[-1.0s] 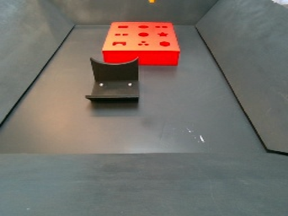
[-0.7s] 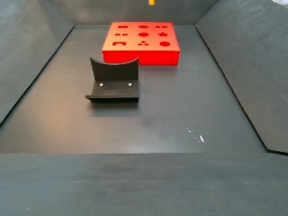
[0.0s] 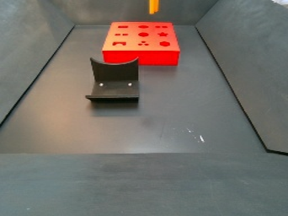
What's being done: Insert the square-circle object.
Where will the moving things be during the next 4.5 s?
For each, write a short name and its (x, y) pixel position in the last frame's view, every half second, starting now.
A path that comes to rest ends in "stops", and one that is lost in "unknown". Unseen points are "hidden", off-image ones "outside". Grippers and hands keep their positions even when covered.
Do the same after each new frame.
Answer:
orange two-pronged square-circle peg: (154, 6) (155, 8) (156, 7) (155, 8) (156, 9) (160, 12) (162, 12) (163, 12) stops

